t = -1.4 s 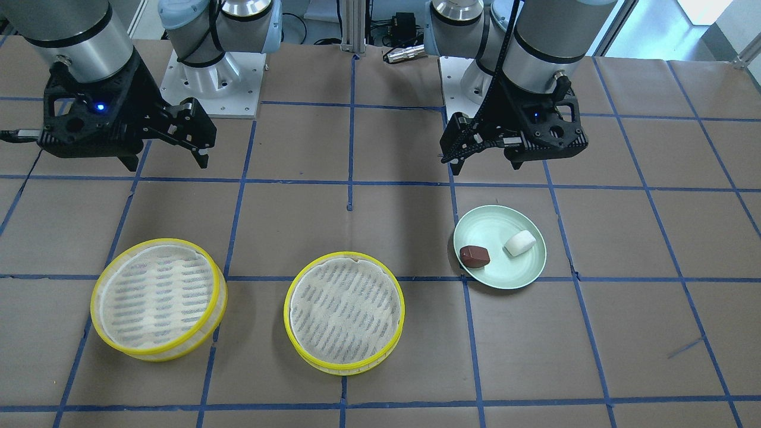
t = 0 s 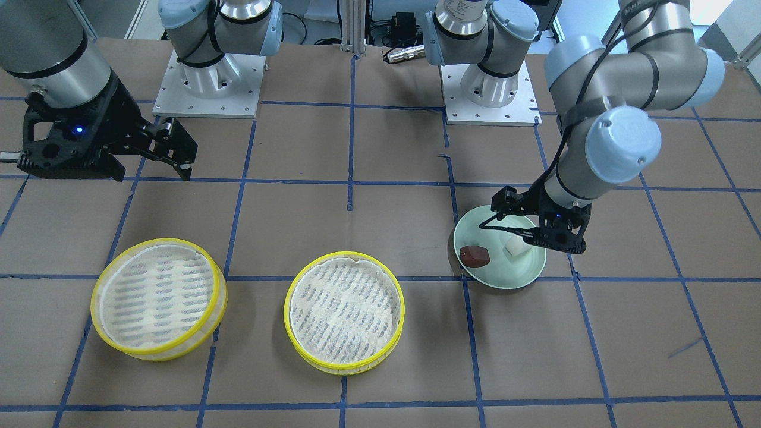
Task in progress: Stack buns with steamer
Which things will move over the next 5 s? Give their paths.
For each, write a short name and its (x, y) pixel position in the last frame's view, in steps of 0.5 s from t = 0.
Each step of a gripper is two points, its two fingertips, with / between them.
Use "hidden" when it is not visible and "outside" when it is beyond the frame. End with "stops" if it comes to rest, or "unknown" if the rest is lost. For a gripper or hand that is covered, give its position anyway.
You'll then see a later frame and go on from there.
white bun: (520, 243) hidden hidden hidden hidden (363, 265) (360, 286) (358, 302) (359, 302) (360, 302) hidden
yellow-rimmed steamer tray: (158, 298) (158, 298) (158, 298) (158, 298) (158, 298) (158, 298) (156, 300) (170, 303) (206, 309) (243, 311) (280, 306)
robot's left gripper: (545, 225)/(501, 216) (538, 250)/(503, 242) (520, 250)/(511, 248) (509, 253)/(505, 252) (414, 261)/(411, 262) (369, 279)/(366, 280) (381, 274)/(355, 286) (443, 275)/(401, 282) (485, 264)/(442, 262) (487, 261)/(468, 259) (487, 264)/(483, 264)
robot's right gripper: (188, 178)/(127, 178) (169, 220)/(111, 218) (137, 248)/(82, 243) (121, 271)/(68, 264) (110, 289)/(61, 283) (120, 288)/(77, 283) (112, 288)/(95, 286) (85, 297)/(81, 296) (91, 300)/(86, 300) (184, 290)/(180, 289) (235, 275)/(231, 274)

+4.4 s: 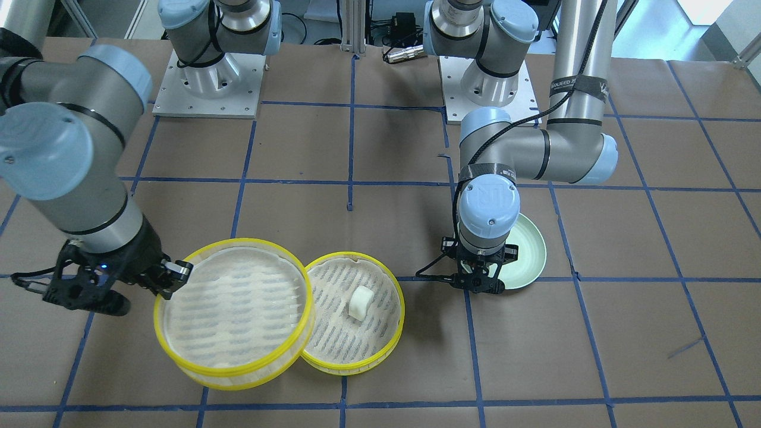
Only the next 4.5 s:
brown bun: hidden hidden hidden (428, 270) (378, 283) (349, 291) (363, 291) stops
yellow-rimmed steamer tray: (234, 313) (272, 307) (309, 301) (337, 298) (339, 299) stops
robot's left gripper: (490, 262)/(463, 259) (484, 263)/(480, 262) (481, 266)/(478, 266) (437, 267)/(435, 268) (391, 258)/(388, 259) (421, 245)/(390, 260) (486, 181)/(440, 185) (533, 161)/(479, 163) (536, 166)/(481, 166) (539, 162)/(483, 162)
robot's right gripper: (166, 293)/(161, 293) (225, 276)/(221, 275) (259, 272)/(255, 271) (280, 272)/(277, 271) (284, 275)/(280, 274) (285, 275)/(281, 274) (286, 278)/(282, 277) (292, 282)/(278, 277) (289, 273)/(244, 264) (217, 185)/(158, 182)

